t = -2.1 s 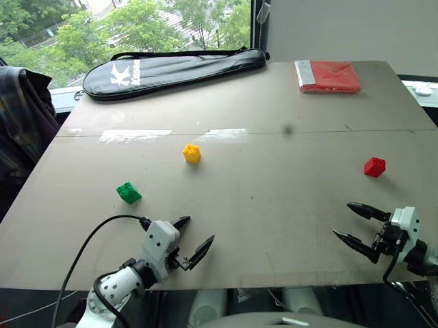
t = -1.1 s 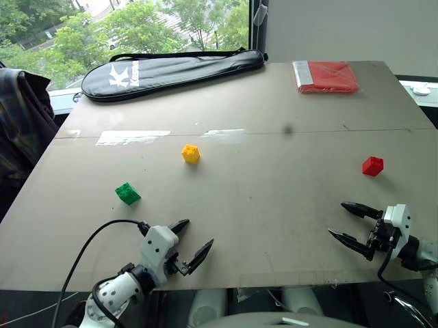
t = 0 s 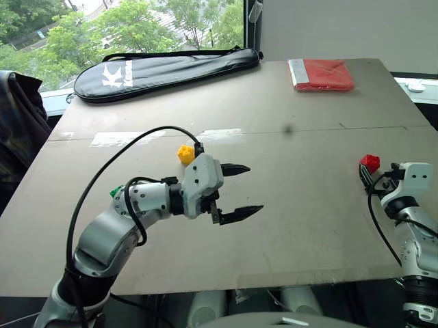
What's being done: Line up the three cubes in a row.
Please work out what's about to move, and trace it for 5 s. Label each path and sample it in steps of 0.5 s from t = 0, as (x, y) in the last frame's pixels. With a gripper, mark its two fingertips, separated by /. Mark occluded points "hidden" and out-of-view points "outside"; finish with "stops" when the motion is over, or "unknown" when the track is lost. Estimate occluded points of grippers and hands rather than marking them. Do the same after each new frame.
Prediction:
red cube: (370, 164) (365, 161) (322, 180) (298, 188) (294, 184) (295, 182) (295, 183) (295, 184) (295, 185) stops
left gripper: (250, 169)/(264, 206) (257, 171)/(270, 208) (237, 178)/(250, 211) (229, 187)/(243, 220) (227, 187)/(241, 219) (226, 188)/(239, 220) (227, 189)/(240, 221) (227, 189)/(239, 222) (217, 189)/(231, 219) (171, 189)/(198, 206) (117, 193)/(155, 196)
right gripper: (383, 172)/(360, 164) (373, 159)/(359, 160) (324, 172)/(317, 184) (295, 178)/(296, 195) (289, 174)/(292, 193) (292, 172)/(296, 201) (295, 174)/(298, 204) (297, 176)/(300, 207) (300, 174)/(304, 205) (311, 158)/(313, 189) (318, 163)/(323, 198)

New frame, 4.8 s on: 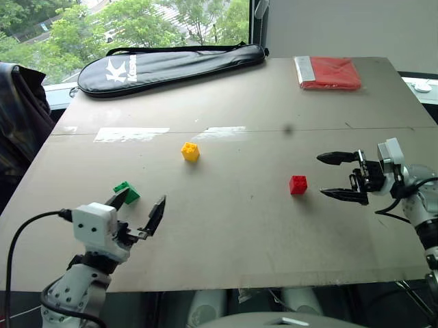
green cube: (127, 193) (127, 193) (127, 192) (127, 190) (189, 179) (245, 180) (268, 182) stops
left gripper: (129, 187)/(166, 195) (99, 204)/(138, 198) (109, 196)/(147, 188) (118, 192)/(138, 187) (182, 178)/(196, 183) (241, 176)/(248, 188) (266, 174)/(270, 191) (266, 171)/(269, 195) (243, 154)/(249, 183) (165, 129)/(195, 137) (178, 148)/(205, 153)
right gripper: (317, 157)/(319, 190) (320, 173)/(329, 210) (322, 174)/(331, 213) (320, 171)/(328, 210) (322, 170)/(328, 210) (330, 184)/(333, 222) (337, 191)/(338, 227) (338, 189)/(338, 225) (335, 177)/(335, 214) (327, 154)/(324, 188) (326, 155)/(322, 187)

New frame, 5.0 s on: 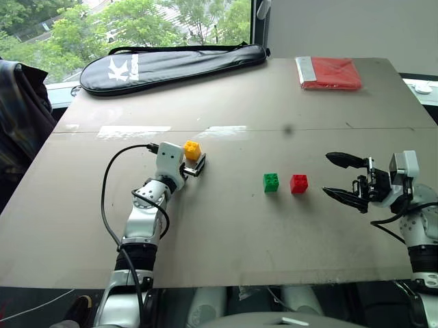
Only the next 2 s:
yellow cube: (192, 150) (216, 164) (240, 178) (243, 182) (240, 183)
left gripper: (178, 148)/(205, 153) (208, 160)/(226, 170) (239, 173)/(247, 186) (243, 175)/(249, 190) (239, 171)/(244, 195)
right gripper: (326, 155)/(322, 187) (326, 166)/(323, 200) (326, 177)/(325, 213) stops

